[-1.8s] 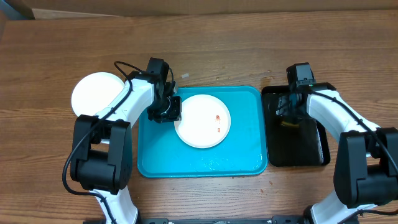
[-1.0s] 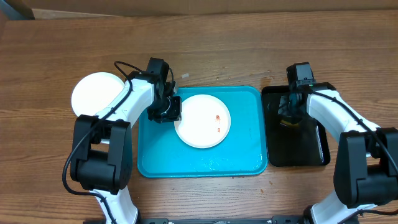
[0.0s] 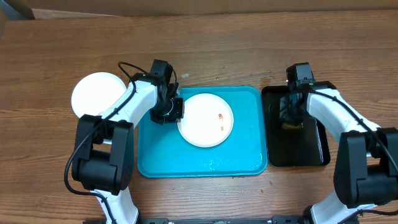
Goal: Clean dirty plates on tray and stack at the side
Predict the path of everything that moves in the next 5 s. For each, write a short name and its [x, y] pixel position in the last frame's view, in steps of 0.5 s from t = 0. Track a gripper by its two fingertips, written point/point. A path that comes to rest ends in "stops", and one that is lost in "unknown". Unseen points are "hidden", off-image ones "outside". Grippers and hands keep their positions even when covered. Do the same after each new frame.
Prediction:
yellow and green sponge: [291, 122] [296, 118] [297, 120] [300, 120] [291, 108] [271, 98] [225, 109] [219, 116] [217, 115] [215, 114] [240, 115]
robot's right gripper: [294, 115]/[294, 115] [298, 111]/[298, 111] [300, 112]/[300, 112] [301, 112]/[301, 112] [301, 114]/[301, 114] [264, 84]/[264, 84] [229, 100]/[229, 100] [225, 110]/[225, 110] [225, 118]/[225, 118] [208, 125]/[208, 125] [254, 95]/[254, 96]

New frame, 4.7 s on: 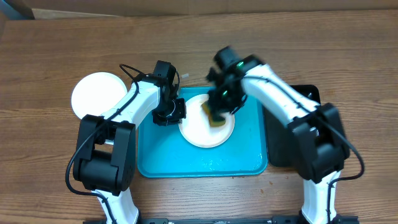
white plate with red stain: [206, 121] [206, 121] [206, 121] [208, 121] [211, 119] [212, 110] [246, 105] [274, 101] [284, 100] [294, 99] [284, 103]
yellow and green sponge: [214, 114] [257, 116] [300, 118] [300, 115] [300, 114] [300, 114] [300, 114] [300, 114] hidden hidden [300, 114]
robot's left gripper: [180, 122]/[181, 122] [178, 122]/[183, 121] [176, 123]/[185, 122] [175, 125]/[187, 123] [185, 130]/[187, 129] [179, 103]/[179, 103] [207, 85]/[207, 85] [253, 97]/[253, 97] [279, 94]/[280, 94] [279, 91]/[279, 91] [262, 97]/[263, 97]
robot's right gripper: [215, 113]/[215, 113] [284, 96]/[284, 96] [298, 112]/[306, 113] [304, 86]/[326, 91] [333, 80]/[361, 96] stops

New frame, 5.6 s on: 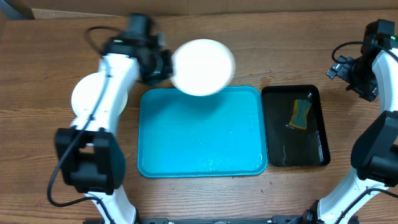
white plate with red stain: [203, 67] [103, 80] [94, 93] [100, 97] stops
robot's left gripper: [173, 74]/[173, 74] [81, 99]/[81, 99] [71, 112]/[71, 111] [91, 102]/[104, 83] [135, 86]/[154, 76] [142, 89]/[165, 82] [137, 89]/[161, 84] stops
robot's right gripper: [333, 80]/[361, 96] [333, 80]/[361, 96] [333, 80]/[361, 96] [333, 80]/[361, 96] [333, 80]/[361, 96] [333, 80]/[361, 96] [330, 76]/[358, 92] [326, 53]/[367, 66] [384, 126]/outside [344, 111]/[397, 104] [304, 122]/[344, 115]

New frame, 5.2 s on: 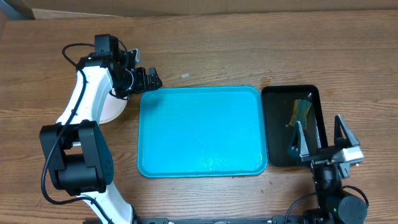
robot's left gripper: [137, 89]/[161, 84] [137, 89]/[161, 84] [137, 89]/[161, 84] [137, 89]/[161, 84] [137, 89]/[161, 84] [124, 75]/[152, 71] [82, 74]/[128, 79] [91, 130]/[134, 136] [80, 131]/[129, 140] [78, 128]/[125, 137] [92, 121]/[131, 129]
robot's right gripper: [297, 122]/[335, 116] [287, 127]/[320, 123] stops

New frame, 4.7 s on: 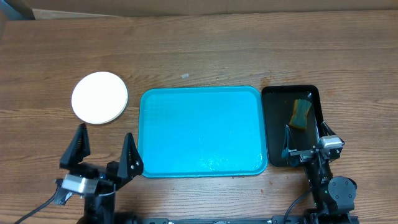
robot's left gripper: [85, 124]/[128, 132] [92, 121]/[130, 129] [96, 122]/[131, 129] [109, 124]/[139, 124] [111, 133]/[142, 130] stops

